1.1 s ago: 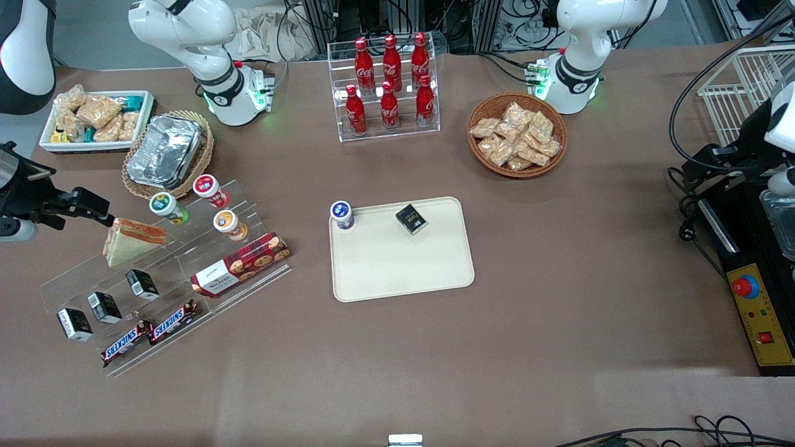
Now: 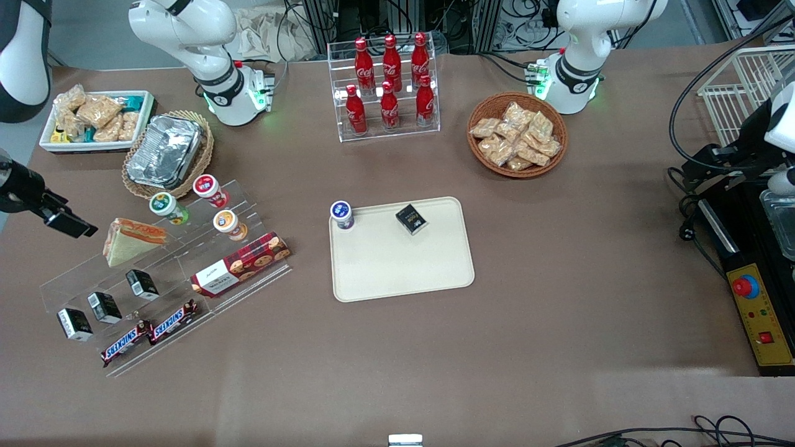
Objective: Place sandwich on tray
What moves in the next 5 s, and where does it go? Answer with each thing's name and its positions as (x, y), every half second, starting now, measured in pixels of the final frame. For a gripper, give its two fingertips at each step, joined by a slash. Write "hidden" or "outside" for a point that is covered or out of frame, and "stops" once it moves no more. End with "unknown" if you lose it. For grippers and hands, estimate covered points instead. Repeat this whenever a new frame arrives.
wrapped triangular sandwich: (130, 240) (130, 240) (130, 240) (131, 241) (132, 242) (123, 253) (112, 265) (160, 267) (243, 262) (327, 256) (396, 257)
gripper: (66, 206)/(93, 232) (80, 209)/(83, 248) (109, 214)/(108, 250) (123, 218)/(120, 251) (131, 235)/(129, 252) (106, 253)/(109, 263) (93, 260)/(104, 266) (152, 252)/(167, 255) (242, 236)/(257, 234) (323, 222)/(331, 218) (381, 254)/(385, 248)

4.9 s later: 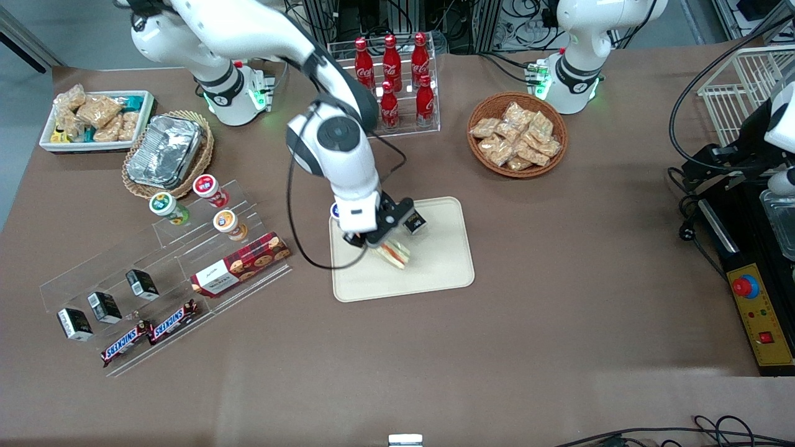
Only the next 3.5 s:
wrapped triangular sandwich: (393, 252) (407, 272) stops
gripper: (374, 245)/(379, 239) (398, 271)/(400, 265) (401, 276)/(406, 261) (394, 270)/(407, 239) (299, 259)/(330, 229) (154, 250)/(199, 231) (76, 212)/(125, 202) (77, 205)/(126, 195)

